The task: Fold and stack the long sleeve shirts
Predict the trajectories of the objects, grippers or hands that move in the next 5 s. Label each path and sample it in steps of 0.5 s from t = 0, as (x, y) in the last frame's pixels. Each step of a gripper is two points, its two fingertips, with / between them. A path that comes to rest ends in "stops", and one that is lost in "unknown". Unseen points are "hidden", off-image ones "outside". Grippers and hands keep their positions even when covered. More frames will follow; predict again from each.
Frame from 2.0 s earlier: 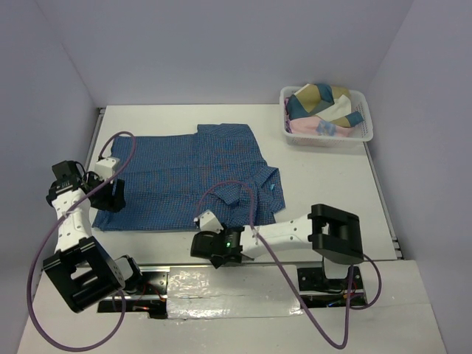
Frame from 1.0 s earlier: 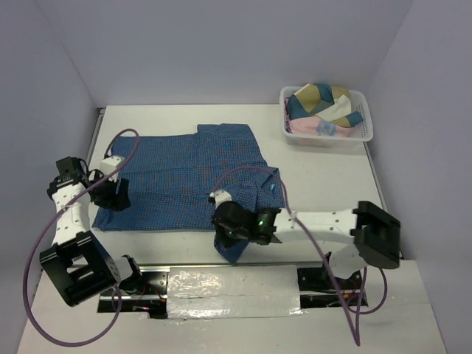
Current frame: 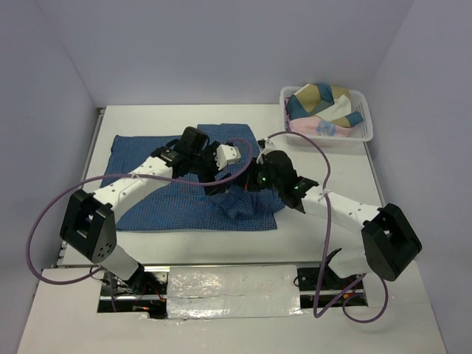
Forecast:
robot's left gripper: (218, 169)/(225, 190) (228, 187)/(231, 200) (228, 161)/(228, 161) (234, 135)/(234, 135) (225, 117)/(225, 117) (223, 128)/(223, 128) (210, 130)/(210, 130) (222, 125)/(222, 125) (224, 131)/(224, 131) (216, 117)/(216, 117) (202, 115)/(202, 115)
robot's right gripper: (234, 180)/(234, 180) (235, 179)/(235, 179) (242, 175)/(252, 175) (261, 194)/(261, 194) (245, 196)/(245, 196) (243, 188)/(243, 188) (242, 177)/(244, 178) (245, 166)/(255, 159) (241, 160)/(246, 152) (244, 148)/(244, 148) (241, 155)/(244, 153)

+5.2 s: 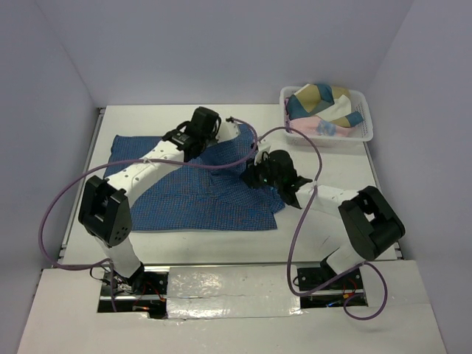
robot's left gripper: (196, 134)/(196, 134) (193, 139)/(193, 139) (193, 139)/(193, 139) (190, 133)/(190, 133) (190, 130)/(190, 130) (211, 125)/(211, 125) (212, 125)/(212, 125) (214, 122)/(214, 122) (212, 127)/(212, 127) (212, 124)/(212, 124) (217, 129)/(217, 129)
robot's right gripper: (240, 176)/(242, 174) (250, 164)/(255, 163) (246, 179)/(253, 179) (257, 188)/(257, 188) (255, 186)/(257, 186) (255, 169)/(256, 169) (238, 154)/(247, 153) (239, 152)/(239, 152) (251, 148)/(252, 148) (256, 159)/(265, 158) (250, 179)/(250, 179)

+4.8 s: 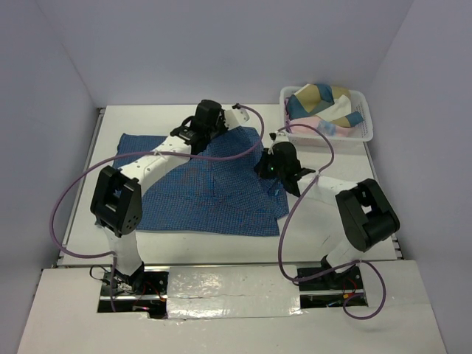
robot's left gripper: (213, 123)/(213, 123) (219, 139)/(219, 139) (227, 169)/(227, 169) (232, 218)/(232, 219) (234, 223)/(234, 225) (232, 202)/(232, 212) (223, 167)/(229, 189) (203, 182)/(209, 197) (222, 203)/(222, 220) (227, 210)/(226, 227) (225, 217)/(225, 217)
robot's right gripper: (255, 169)/(255, 169) (250, 182)/(250, 182) (262, 167)/(267, 169) (282, 186)/(289, 188) (281, 190)/(288, 191) (280, 192)/(287, 194) (277, 191)/(284, 192) (253, 204)/(262, 203) (249, 217)/(259, 218) (249, 219)/(252, 219) (253, 217)/(253, 217)

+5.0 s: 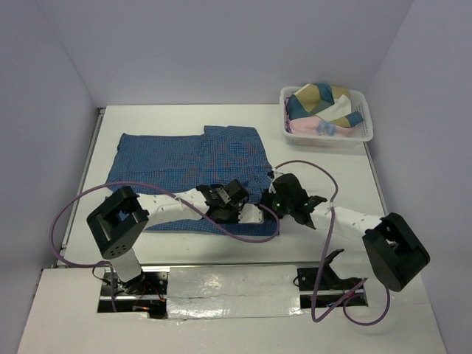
robot's left gripper: (225, 217)/(225, 217) (226, 218)/(226, 218) (221, 202)/(221, 225) (212, 174)/(220, 189) (214, 176)/(222, 190) (218, 186)/(218, 186) (219, 186)/(219, 186) (209, 174)/(219, 192) (124, 155)/(146, 166) (104, 223)/(124, 225) (117, 233)/(117, 233)
robot's right gripper: (253, 217)/(253, 217) (251, 215)/(251, 215) (254, 200)/(262, 200) (255, 186)/(259, 186) (253, 184)/(258, 184) (254, 183)/(254, 183) (260, 177)/(260, 177) (260, 175)/(270, 176) (273, 199)/(289, 202) (264, 224)/(277, 227) (272, 229)/(272, 229)

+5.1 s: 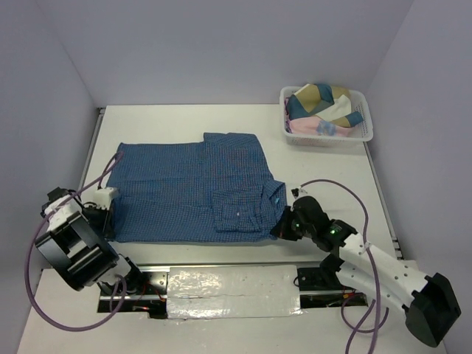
blue checked long sleeve shirt: (195, 192) (197, 197) (197, 197) (197, 197) (197, 197) (197, 198) (197, 198) (195, 205) (194, 212) stops
robot's left gripper: (114, 235)/(114, 235) (78, 205)/(100, 210) (92, 152)/(112, 154) (107, 154)/(127, 156) (116, 151)/(134, 153) (135, 154)/(135, 154) (137, 156)/(137, 156) (132, 167)/(132, 167) (130, 198)/(130, 198) stops
robot's right gripper: (272, 232)/(272, 232) (260, 200)/(284, 200) (205, 114)/(224, 111) (205, 126)/(223, 125) (214, 137)/(232, 139) (221, 142)/(230, 143) (232, 148)/(232, 148) (232, 165)/(232, 165) (218, 233)/(231, 222) (218, 174)/(231, 171) (180, 161)/(196, 157)

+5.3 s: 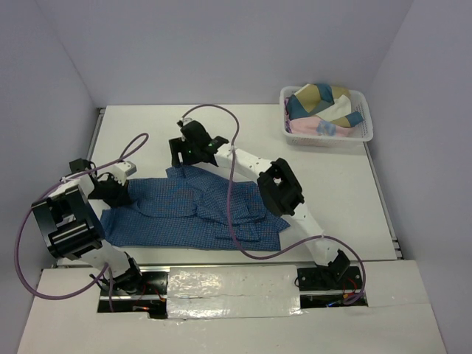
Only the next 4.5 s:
blue checked long sleeve shirt: (194, 212) (194, 212) (195, 209) (194, 214) (194, 214) (194, 214) (194, 214) (194, 210) (193, 193) (193, 185)
robot's left gripper: (130, 201)/(130, 201) (130, 200)/(130, 200) (128, 191)/(128, 191) (129, 189)/(129, 189) (128, 187)/(128, 187) (128, 187)/(128, 187) (128, 187)/(128, 187) (126, 181)/(126, 181) (123, 142)/(123, 142) (130, 145)/(130, 145)
robot's right gripper: (173, 165)/(189, 161) (189, 168)/(189, 168) (209, 145)/(209, 145) (201, 206)/(211, 199) (214, 211)/(216, 209) (199, 216)/(210, 204) (206, 219)/(207, 218) (217, 191)/(217, 191) (255, 97)/(255, 97) (248, 71)/(248, 71)

